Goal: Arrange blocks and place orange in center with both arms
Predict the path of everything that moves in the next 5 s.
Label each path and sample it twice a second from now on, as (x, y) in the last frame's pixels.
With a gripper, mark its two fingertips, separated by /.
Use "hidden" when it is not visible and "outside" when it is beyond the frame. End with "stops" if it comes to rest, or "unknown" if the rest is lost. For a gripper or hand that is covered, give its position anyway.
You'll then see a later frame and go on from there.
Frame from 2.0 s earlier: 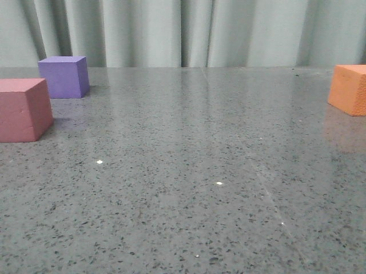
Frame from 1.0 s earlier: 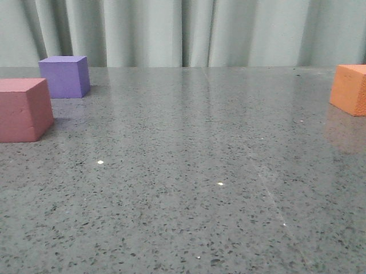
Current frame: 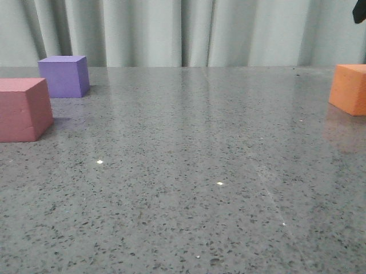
orange foam block: (358, 90) (358, 90) (354, 85) (260, 31) (199, 78) (192, 86) (192, 88) stops
robot's right gripper: outside (348, 62)/outside (346, 71)/outside (251, 17)/(281, 20) (186, 67)/(217, 70) (178, 70)/(213, 72) (182, 35)/(219, 38) outside outside outside outside

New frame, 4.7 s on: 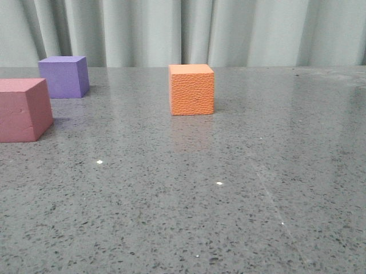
robot's left gripper: outside outside outside outside outside outside outside outside outside (164, 27)/(210, 24) (168, 54)/(213, 49)

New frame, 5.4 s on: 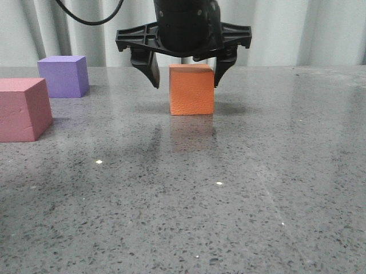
orange foam block: (192, 89) (182, 67) (120, 55) (58, 44) (26, 48) (37, 74) (41, 86) (44, 88) stops
robot's left gripper: (167, 80)/(208, 78) (172, 51)/(197, 51) outside (2, 10)/(31, 11) (18, 34)/(45, 34) (32, 66)/(57, 66) (33, 79)/(57, 79) (39, 79)/(63, 79) (33, 87)/(78, 86) outside/(48, 14) outside

